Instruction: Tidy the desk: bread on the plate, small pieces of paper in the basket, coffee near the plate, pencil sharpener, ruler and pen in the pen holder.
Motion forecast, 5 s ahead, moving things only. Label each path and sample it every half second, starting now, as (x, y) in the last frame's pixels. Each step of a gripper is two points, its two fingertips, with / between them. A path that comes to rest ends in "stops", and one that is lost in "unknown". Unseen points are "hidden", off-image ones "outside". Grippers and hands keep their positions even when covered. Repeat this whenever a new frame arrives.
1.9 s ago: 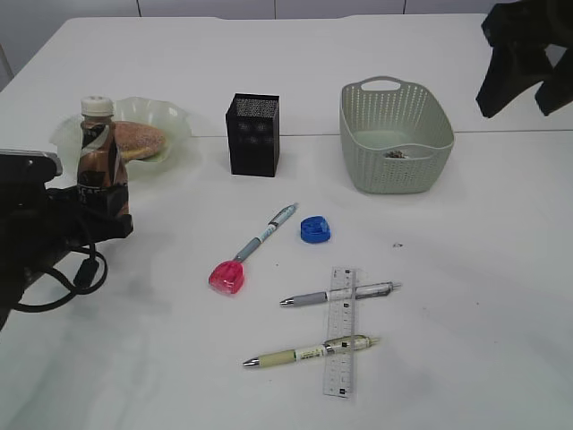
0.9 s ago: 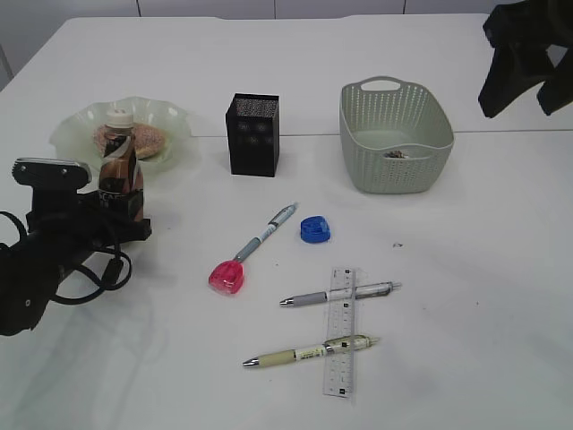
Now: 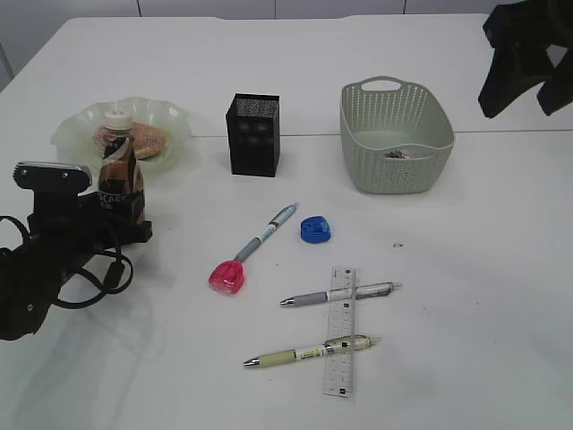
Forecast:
brown coffee bottle: (121, 178) (117, 180) (112, 181) (117, 180) (123, 179) (123, 179) (123, 179) (118, 187) stops
robot's left gripper: (119, 199)/(146, 201) (111, 201)/(143, 203) (107, 203)/(139, 205) (108, 203)/(140, 205) (118, 200)/(150, 203) (118, 200)/(150, 203) (118, 200)/(150, 204) (113, 198)/(151, 202) (108, 200)/(147, 205) (94, 164)/(136, 169) (80, 129)/(124, 136)

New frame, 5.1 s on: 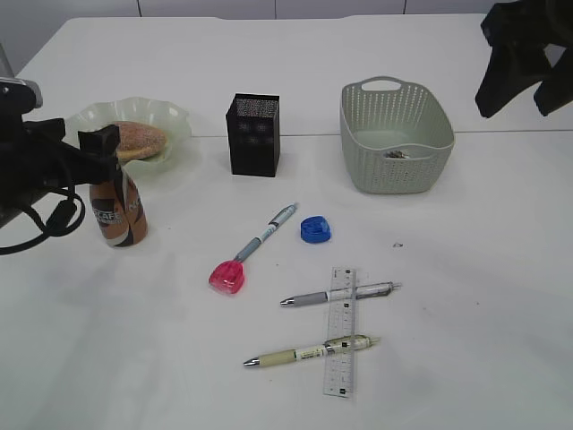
robot's left gripper: (76, 128)/(121, 134) (46, 124)/(94, 133) outside/(36, 152) outside outside outside outside outside stops
robot's right gripper: (483, 107)/(534, 105) (483, 96)/(534, 94) (476, 88)/(527, 89) (435, 103)/(485, 108) (351, 153)/(395, 156) (328, 161)/(369, 163) (286, 172)/(323, 171) (298, 197)/(334, 193) (293, 219)/(328, 214) (295, 221)/(329, 215) (297, 234)/(331, 227)

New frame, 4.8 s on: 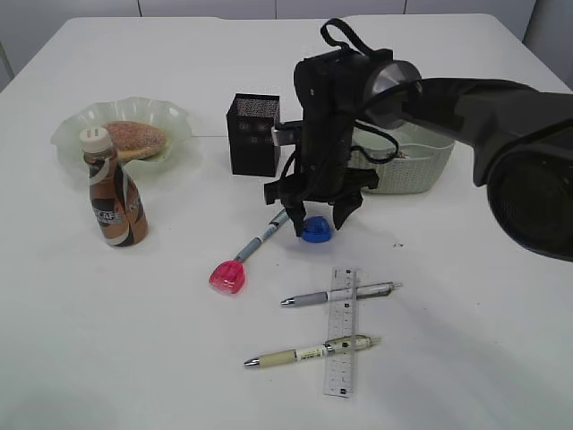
blue pencil sharpener: (315, 229) (315, 229) (315, 229) (318, 229) (313, 206) (305, 165) (286, 116) hidden hidden hidden hidden
robot's right gripper: (297, 231)/(331, 225) (297, 235)/(331, 229) (297, 235)/(331, 229) (302, 234)/(326, 229) (296, 213)/(321, 209) (283, 166)/(309, 159) (265, 113)/(289, 104) (230, 57)/(254, 47) (227, 67)/(250, 58) (230, 72)/(252, 63) (255, 70)/(277, 62)

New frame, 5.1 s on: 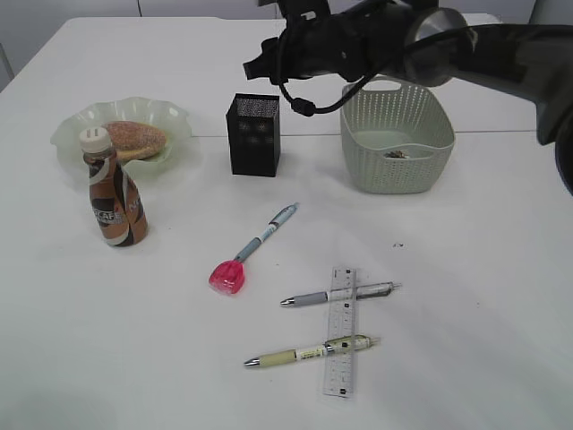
robot's right gripper: (263, 64)/(286, 57) (255, 56)/(277, 49) (250, 77)/(271, 71) (247, 70)/(269, 66) (246, 73)/(268, 70) (246, 73)/(268, 71) (242, 79)/(267, 76) (242, 79)/(267, 76) (238, 79)/(271, 76) (239, 82)/(272, 79) (261, 52)/(298, 51)

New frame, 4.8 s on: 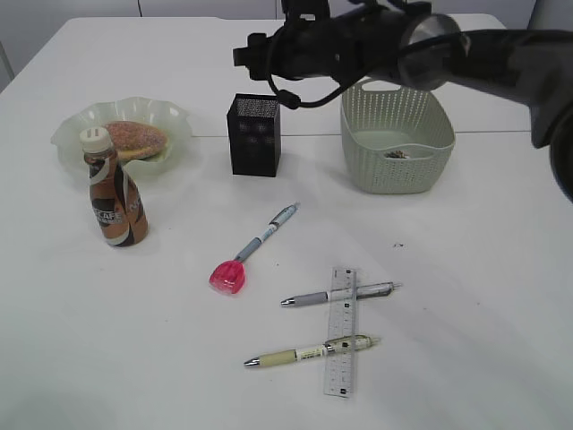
robot's left gripper: outside outside outside (2, 157)/(56, 161) (123, 193)/(170, 201) (168, 252)/(214, 265) (208, 243)/(249, 258) (208, 265)/(248, 281) (208, 275)/(247, 292) (214, 282)/(243, 294) (218, 283)/(239, 292)
robot's right gripper: (249, 58)/(285, 57) (292, 66)/(334, 66) (293, 87)/(341, 91) (286, 55)/(335, 60) (382, 139)/(429, 142) (395, 195)/(441, 194) stops

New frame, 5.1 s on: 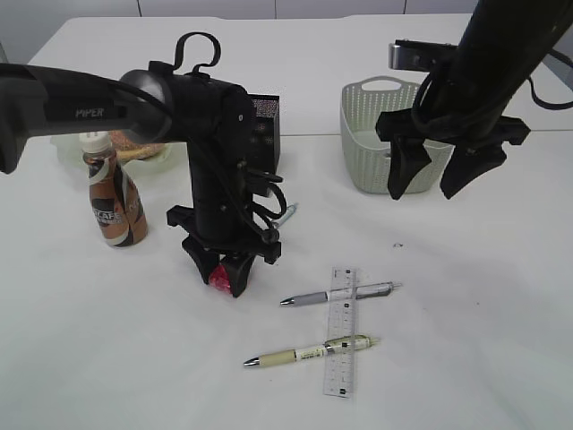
pink pencil sharpener: (224, 277) (220, 208) (217, 139) (223, 104) (236, 91) (248, 78) hidden hidden hidden hidden hidden
robot's left gripper: (218, 283)/(239, 292) (222, 247)/(244, 255) (205, 154)/(228, 161) (237, 35)/(259, 39) (264, 73)/(283, 77) (253, 77)/(271, 81) (251, 83)/(270, 86) (250, 95)/(272, 99) (248, 100)/(274, 104) (223, 72)/(252, 76) (123, 65)/(161, 72)
robot's right gripper: (394, 194)/(439, 193) (393, 194)/(439, 193) (393, 194)/(439, 193) (393, 194)/(438, 193) (393, 194)/(438, 193) (393, 194)/(438, 193) (394, 194)/(439, 193) (394, 194)/(439, 193) (393, 194)/(438, 193) (378, 168)/(423, 170) (375, 140)/(423, 145)

